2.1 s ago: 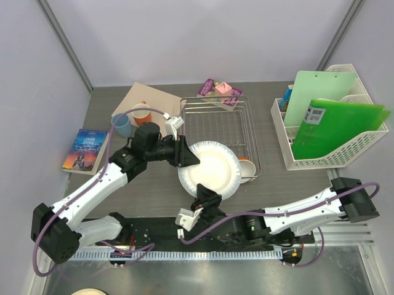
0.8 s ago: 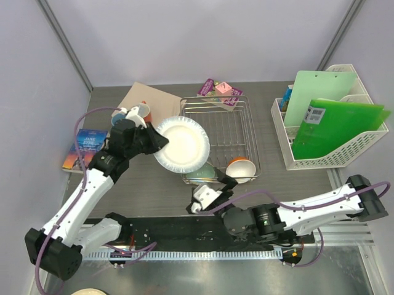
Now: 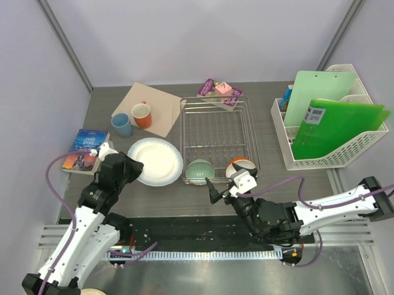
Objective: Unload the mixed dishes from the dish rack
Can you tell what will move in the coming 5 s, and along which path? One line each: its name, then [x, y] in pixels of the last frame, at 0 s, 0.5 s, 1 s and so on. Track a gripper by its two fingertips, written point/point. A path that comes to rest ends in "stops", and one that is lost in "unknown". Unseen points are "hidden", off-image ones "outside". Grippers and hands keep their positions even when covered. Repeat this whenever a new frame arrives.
robot's left gripper: [139, 165]/[141, 164] [141, 159]/[143, 157] [140, 165]/[141, 163] [139, 174]/[140, 172] [131, 183]/[140, 165] [119, 154]/[130, 135] [137, 148]/[156, 137] [139, 143]/[159, 135] [142, 149]/[162, 141] [143, 151]/[163, 143] [145, 152]/[165, 145]
robot's right gripper: [206, 177]/[232, 163] [213, 177]/[238, 164] [216, 178]/[241, 165] [216, 179]/[240, 167] [216, 180]/[240, 168] [213, 182]/[237, 169] [214, 142]/[239, 135] [203, 159]/[219, 145] [199, 171]/[210, 159] [202, 167]/[211, 158] [209, 163]/[210, 162]

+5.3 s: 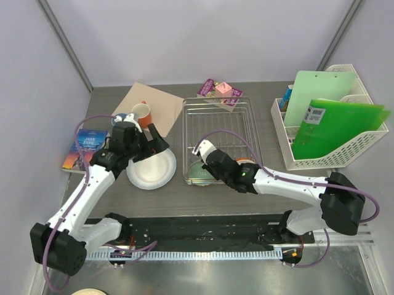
pale green bowl: [203, 173] [203, 173] [203, 172] [204, 170] hidden [204, 132] [197, 132] [191, 131] [186, 134] [184, 139] [182, 141]
orange bowl with white inside: [243, 171] [243, 171] [243, 170] [245, 169] [246, 168] [236, 168] stops
robot's left gripper: [150, 153]/[168, 145] [168, 155]/[184, 148] [185, 146]/[185, 146] [186, 145]/[186, 145] [187, 144]/[187, 143] [170, 140]/[181, 136] [150, 126]/[170, 119] [152, 133]/[174, 132] [149, 129]/[170, 127] [160, 136]/[178, 135] [170, 139]/[171, 139]
robot's right gripper: [213, 164]/[214, 163] [214, 165]/[215, 164] [213, 165]/[214, 164] [216, 162]/[217, 160] [220, 151]/[222, 150] [221, 130]/[223, 129] [215, 130]/[216, 130] [201, 130]/[203, 130] [197, 136]/[199, 136] [194, 142]/[196, 142] [193, 142]/[194, 142]

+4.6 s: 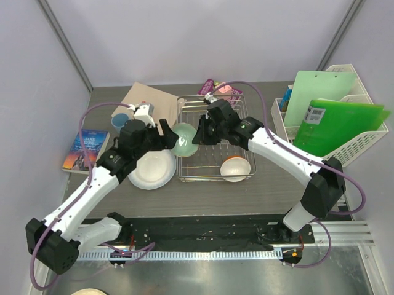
pale green bowl: [183, 140] [182, 141] [182, 138] [171, 112] [123, 95] [151, 129] [154, 149] [154, 159] [154, 161] stops
robot's left gripper: [162, 137]/[178, 136] [170, 139]/[171, 139] [171, 141]/[172, 141] [162, 115]/[163, 115] [115, 105]/[116, 104] [140, 133]/[140, 132] [146, 156]/[146, 155] [146, 167]/[146, 167] [145, 169]/[145, 169] [138, 174]/[147, 165] [121, 149]/[138, 136]
robot's right gripper: [194, 142]/[196, 142] [193, 143]/[195, 143] [187, 135]/[199, 135] [206, 137]/[220, 137] [215, 153]/[228, 152] [213, 151]/[225, 150] [211, 152]/[222, 151] [211, 152]/[222, 151] [212, 153]/[223, 153] [213, 155]/[224, 154] [222, 154]/[235, 152]

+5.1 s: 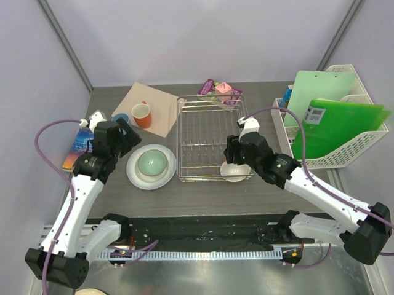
orange bowl with white inside: [235, 168] [235, 168] [235, 168] [234, 168] [227, 165] [231, 162] [230, 162] [227, 154] [223, 136] [204, 130] [194, 133]
robot's left gripper: [120, 148]/[137, 135] [127, 148]/[144, 137] [132, 156]/[148, 145] [136, 157]/[152, 146] [137, 157]/[153, 147] [157, 156]/[174, 147] [176, 146]/[187, 142] [182, 146]/[183, 146] [167, 140]/[185, 133] [157, 121]/[177, 115] [165, 131]/[184, 130]
robot's right gripper: [226, 152]/[239, 150] [241, 148]/[252, 144] [242, 159]/[251, 156] [238, 162]/[247, 160] [241, 164]/[242, 163] [244, 163]/[246, 162] [243, 162]/[245, 162] [241, 155]/[244, 155] [236, 139]/[238, 139] [218, 132]/[220, 132] [206, 138]/[208, 138]

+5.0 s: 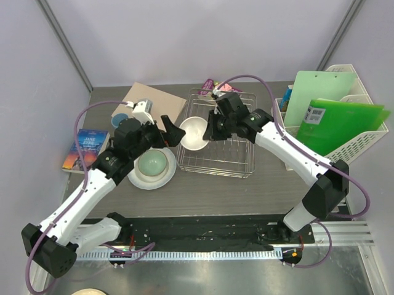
orange bowl with white inside: [194, 133] [192, 133] [191, 134] [186, 132] [179, 129] [149, 134] [153, 155] [154, 160] stops
robot's left gripper: [166, 132]/[185, 131] [178, 139]/[190, 139] [175, 133]/[187, 134] [178, 133]/[181, 133] [169, 131]/[172, 131] [140, 140]/[143, 139] [147, 162]/[149, 161] [148, 167]/[150, 166] [144, 169]/[153, 163] [136, 161]/[152, 152] [120, 152]/[141, 141]
robot's right gripper: [205, 138]/[207, 138] [201, 139]/[203, 139] [203, 140]/[204, 140] [199, 139]/[202, 139] [207, 144]/[221, 143] [218, 147]/[232, 147] [218, 151]/[232, 151] stops

